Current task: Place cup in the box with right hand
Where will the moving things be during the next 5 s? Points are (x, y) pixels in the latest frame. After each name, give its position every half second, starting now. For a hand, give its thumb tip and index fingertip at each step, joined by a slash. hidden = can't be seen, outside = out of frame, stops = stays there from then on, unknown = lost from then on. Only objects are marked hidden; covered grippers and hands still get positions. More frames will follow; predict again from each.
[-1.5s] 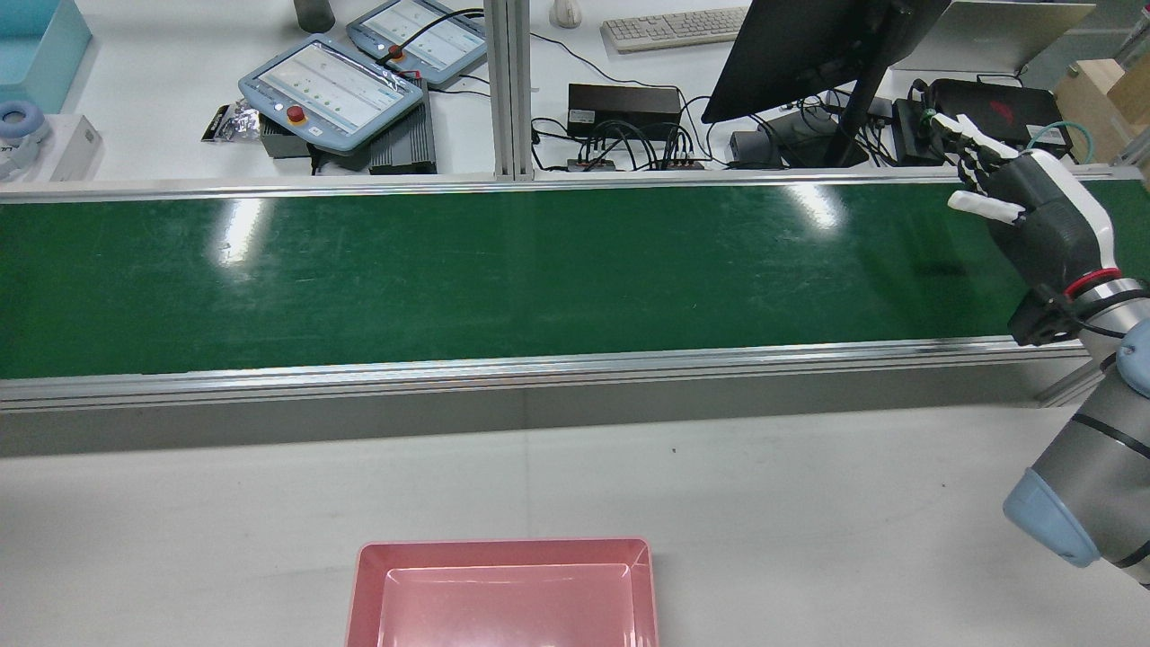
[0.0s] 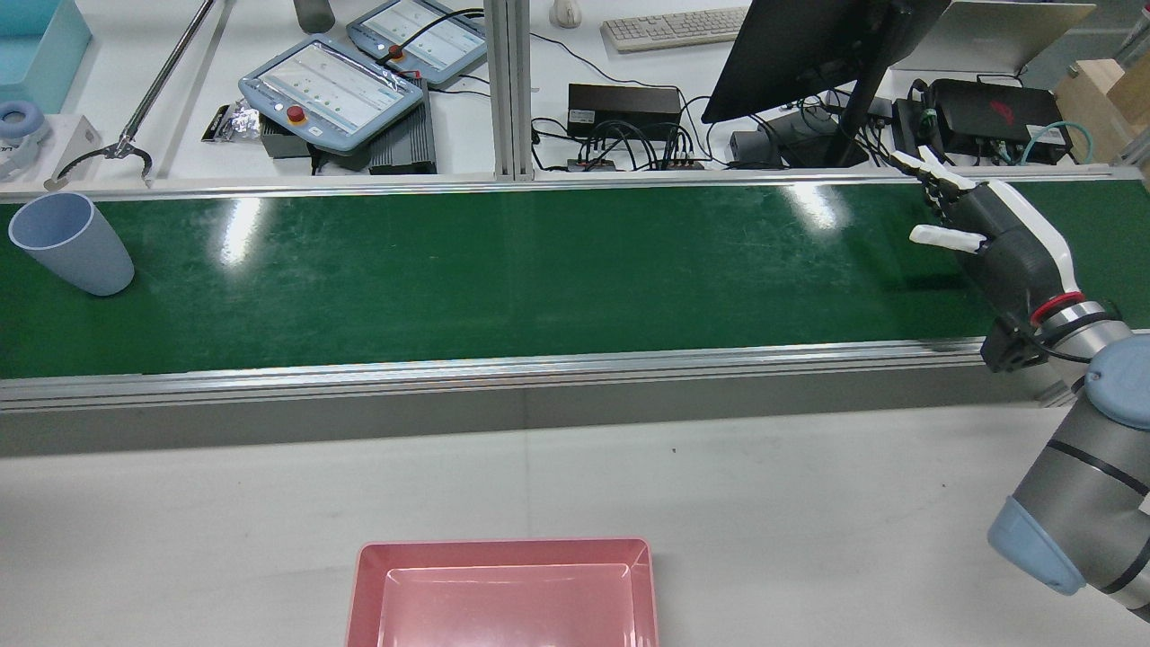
light blue plastic cup: (74, 243) (178, 239) (283, 236) (387, 233) (491, 230) (592, 227) (691, 224) (768, 219) (846, 214) (920, 190) (923, 166)
right robot hand: (913, 234)/(893, 155) (902, 236)/(882, 157) (892, 238)/(871, 159) (882, 239)/(860, 159) (875, 237)/(854, 155) (874, 241)/(854, 155) (873, 244)/(853, 155) (870, 237)/(851, 165) (866, 229)/(849, 174) (886, 206)/(868, 164) (885, 184)/(861, 137)

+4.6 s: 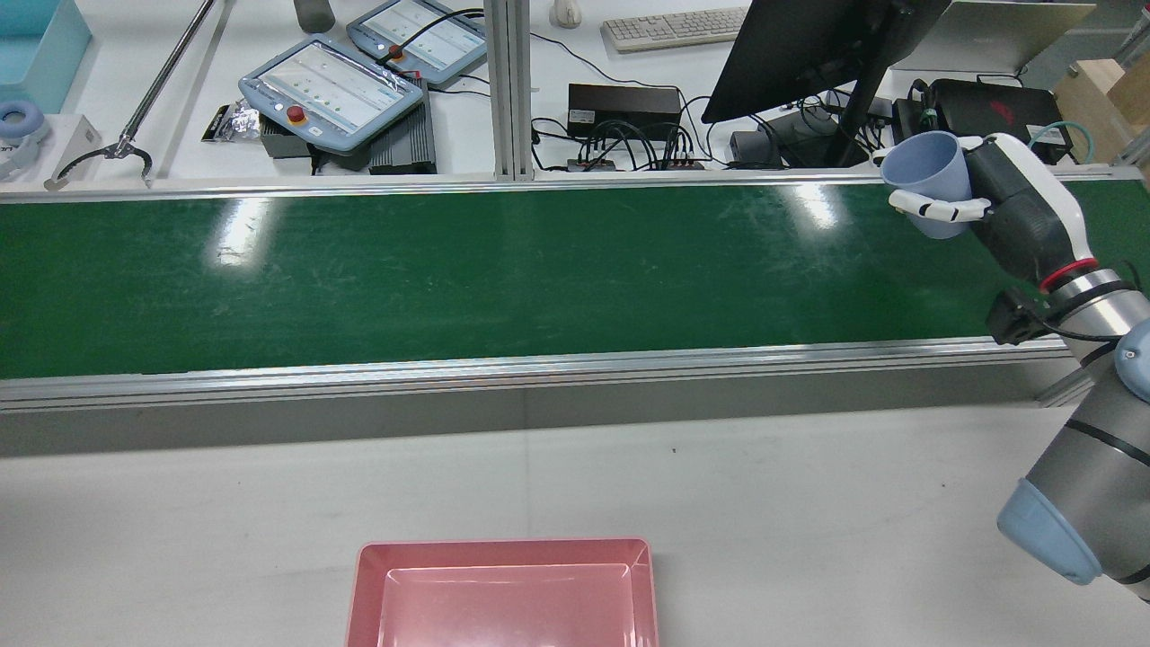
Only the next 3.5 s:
light blue plastic cup: (929, 183) (919, 165) (742, 288) (607, 492) (604, 535) (601, 578) (600, 597) (600, 597)
right robot hand: (893, 199)/(875, 158) (882, 184)/(856, 137) (711, 341)/(672, 272) (580, 555)/(540, 465) (617, 543)/(563, 418) (654, 532)/(585, 371) (683, 509)/(604, 338) outside

